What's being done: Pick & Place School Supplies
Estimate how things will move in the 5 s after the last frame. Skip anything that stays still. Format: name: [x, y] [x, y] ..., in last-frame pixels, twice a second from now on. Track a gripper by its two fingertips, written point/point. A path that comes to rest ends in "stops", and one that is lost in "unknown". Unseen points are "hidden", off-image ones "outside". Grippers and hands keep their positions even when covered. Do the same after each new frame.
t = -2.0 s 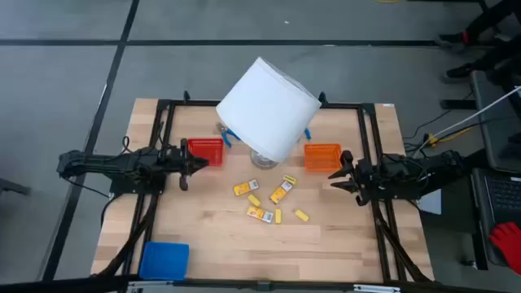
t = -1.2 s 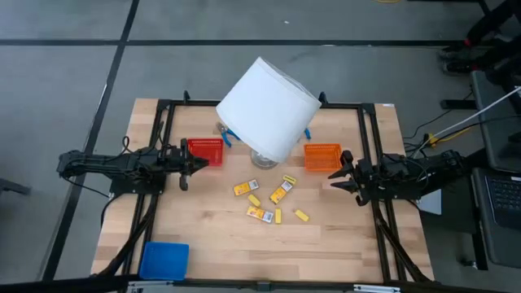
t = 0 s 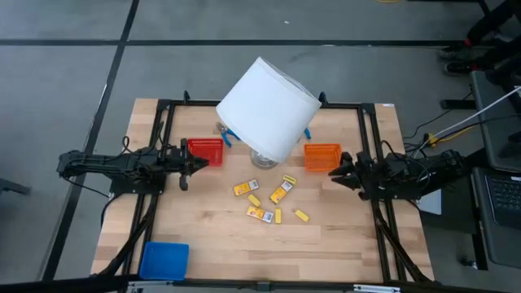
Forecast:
robot's left gripper: [210, 162]/[210, 163] [210, 162]/[210, 163] [210, 162]/[210, 163] [200, 136]/[200, 137] [170, 144]/[169, 145] [201, 204]/[202, 205] [229, 230]/[229, 231] [240, 196]/[241, 200] [235, 185]/[240, 197] stops
robot's right gripper: [331, 177]/[328, 173] [337, 171]/[333, 169] [354, 154]/[348, 154] [361, 166]/[354, 161] [359, 168]/[353, 161] [358, 163]/[353, 158] [359, 161]/[353, 156] [360, 163]/[355, 158] [361, 168]/[356, 163] stops

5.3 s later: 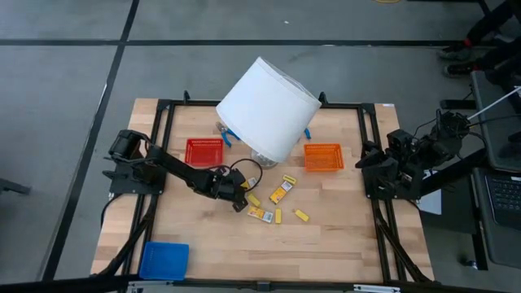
orange and white small box: [245, 186] [223, 169] [205, 154] [206, 149] [204, 151] stops
robot's left gripper: [237, 188]/[241, 193] [221, 177]/[225, 182] [201, 156]/[203, 161] [200, 146]/[202, 151] [198, 144]/[203, 152] [201, 165]/[207, 173] [229, 211]/[230, 223] [252, 207]/[250, 220] [254, 204]/[251, 216] [260, 206]/[257, 218] [260, 213]/[258, 224]
robot's right gripper: [361, 171]/[355, 167] [358, 174]/[352, 169] [358, 176]/[352, 171] [360, 176]/[353, 170] [362, 178]/[356, 172] [346, 193]/[342, 187] [339, 197]/[336, 191] stops

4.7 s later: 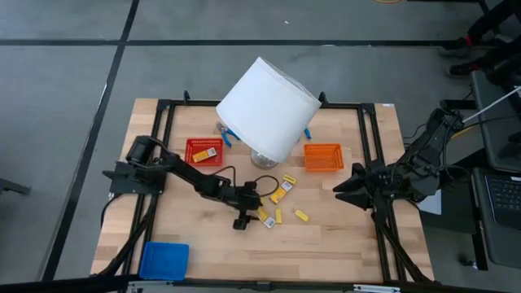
orange and white small box: [265, 217] [259, 221] [245, 214] [226, 185] [207, 156] [204, 152] stops
robot's left gripper: [262, 208]/[259, 220] [257, 218]/[257, 225] [238, 217]/[239, 222] [204, 162]/[206, 166] [199, 145]/[200, 150] [198, 142]/[201, 150] [190, 156]/[196, 164] [210, 199]/[211, 208] [219, 227]/[222, 238] [219, 232]/[221, 243] [217, 235]/[219, 246]
robot's right gripper: [336, 196]/[333, 190] [336, 196]/[333, 191] [332, 199]/[330, 193] [333, 193]/[331, 187] [334, 191]/[332, 184] [334, 189]/[332, 183] [324, 209]/[323, 202] [306, 214]/[305, 206] [281, 195]/[280, 188] [278, 188]/[279, 182] [277, 220]/[279, 215]

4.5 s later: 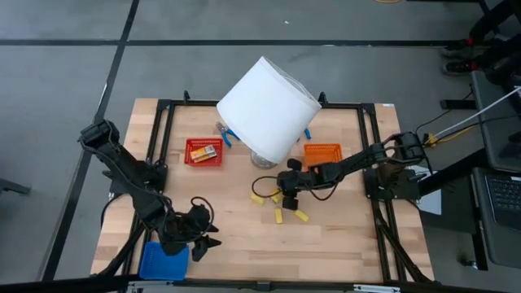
orange and white small box: [281, 192] hidden hidden [283, 216] [283, 216] [283, 214] [282, 212] [268, 201] [238, 179] [212, 159] [201, 151]
yellow eraser: [278, 216] [278, 223] [278, 230] stops
robot's left gripper: [219, 232]/[221, 243] [217, 235]/[219, 246] [227, 234]/[228, 247] [265, 218]/[267, 230] [276, 214]/[279, 226] [271, 209]/[276, 218] [270, 209]/[273, 219] [268, 206]/[270, 212] [214, 168]/[218, 173] [196, 157]/[201, 160] [194, 152]/[203, 159]
robot's right gripper: [278, 188]/[279, 182] [277, 220]/[279, 215] [268, 221]/[269, 218] [303, 233]/[304, 230] [311, 238]/[311, 235] [313, 237]/[313, 234] [312, 237]/[313, 234] [312, 236]/[313, 233] [311, 230]/[312, 227] [311, 225]/[312, 222] [309, 222]/[310, 219]

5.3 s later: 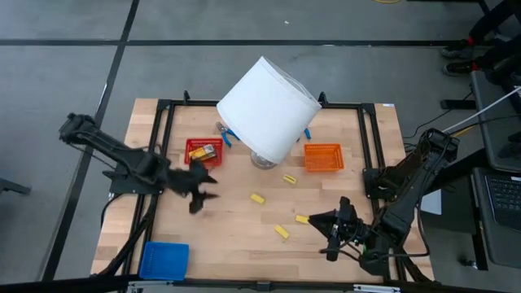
yellow eraser: [257, 199] [257, 199] [257, 199] [258, 199] [233, 219] [208, 238] [182, 257] [171, 261] [173, 266] stops
robot's left gripper: [219, 184]/[220, 196] [250, 197]/[247, 209] [257, 192]/[253, 203] [262, 194]/[259, 204] [259, 203]/[259, 206] [224, 232]/[223, 235] [182, 257]/[181, 260] [172, 254]/[173, 263] [219, 230]/[218, 242] [264, 213]/[259, 224] [281, 224]/[276, 234]

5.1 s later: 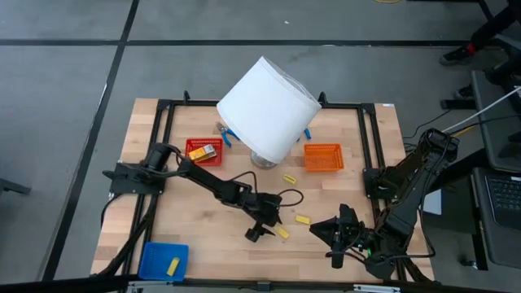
yellow eraser: [282, 232] [282, 232] [282, 232] [282, 231] [268, 231] [204, 251] [186, 254] [172, 255] [169, 253] stops
robot's left gripper: [281, 225]/[276, 234] [282, 225]/[277, 235] [282, 226]/[277, 234] [280, 230]/[278, 232] [265, 228]/[264, 231] [200, 249]/[199, 251] [167, 256]/[167, 259] [181, 242]/[184, 254] [204, 225]/[206, 239] [210, 209]/[212, 224] [212, 213]/[213, 227]
robot's right gripper: [310, 229]/[311, 226] [310, 229]/[311, 226] [310, 229]/[311, 226] [310, 229]/[311, 226] [310, 227]/[310, 224] [309, 220]/[310, 217] [306, 215]/[307, 213] [302, 216]/[304, 213] [304, 211]/[307, 203] [307, 223]/[311, 210] [304, 225]/[308, 213]

